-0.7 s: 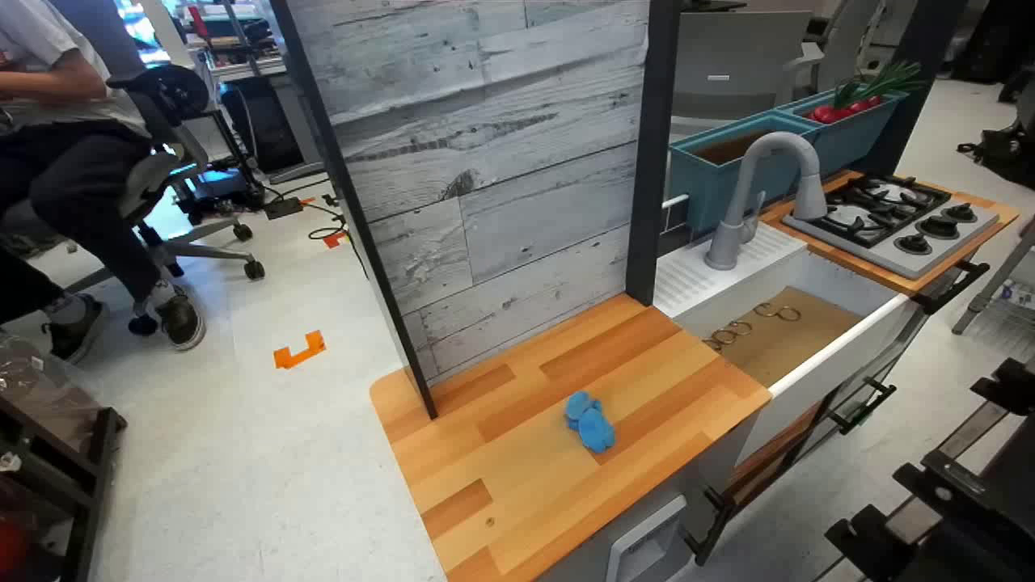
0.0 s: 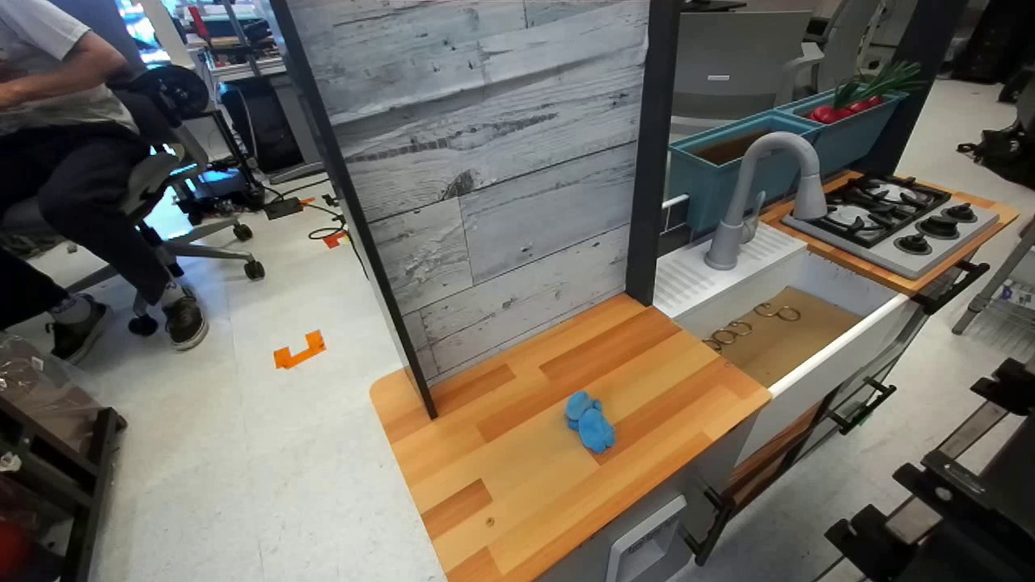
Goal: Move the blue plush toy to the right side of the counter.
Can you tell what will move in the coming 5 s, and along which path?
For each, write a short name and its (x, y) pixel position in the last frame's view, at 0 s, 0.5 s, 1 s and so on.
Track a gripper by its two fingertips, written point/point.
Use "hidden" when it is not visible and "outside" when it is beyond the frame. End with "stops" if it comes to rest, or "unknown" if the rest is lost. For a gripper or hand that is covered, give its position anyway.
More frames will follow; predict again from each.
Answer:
blue plush toy: (590, 422) (590, 422) (590, 422) (590, 422) (590, 422) (590, 422) (590, 422) (589, 422) (581, 421) (573, 398) (599, 377)
gripper: outside outside (928, 51)/(885, 131) (827, 184)/(798, 257) (739, 290)/(707, 354) (681, 358)/(648, 411) (637, 391)/(601, 442) (607, 403)/(577, 446) (575, 411)/(566, 425) (554, 399)/(549, 408) (603, 342)/(597, 349)

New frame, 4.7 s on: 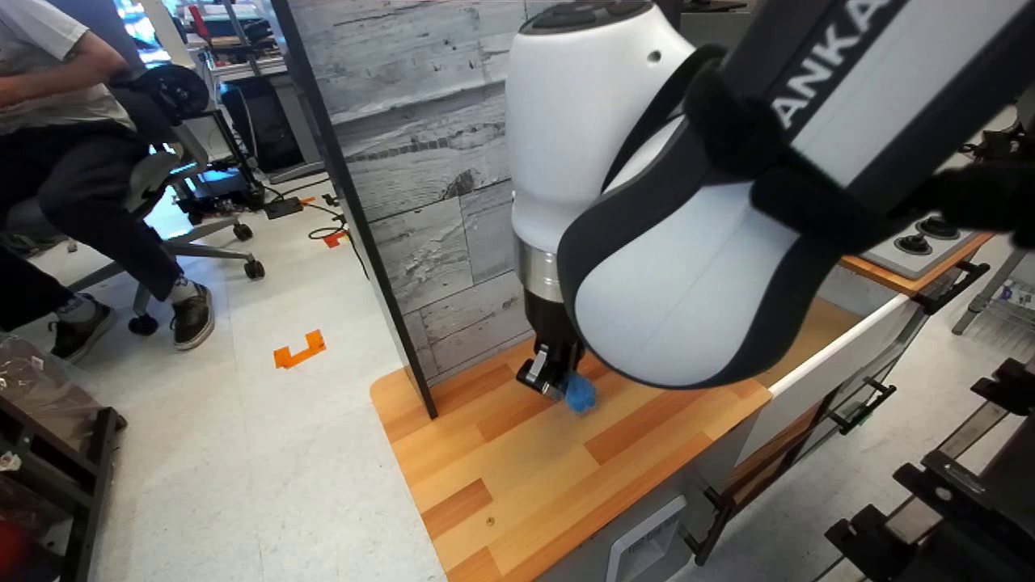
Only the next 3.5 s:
blue plush toy: (572, 388) (612, 371) (651, 355) (687, 340) (680, 341) stops
gripper: (563, 381)/(557, 390) (624, 327)/(618, 335) (674, 316)/(668, 323) (681, 335)/(676, 342) (678, 324)/(659, 346) (679, 310)/(639, 357) (731, 310)/(684, 361) (791, 301)/(739, 350)

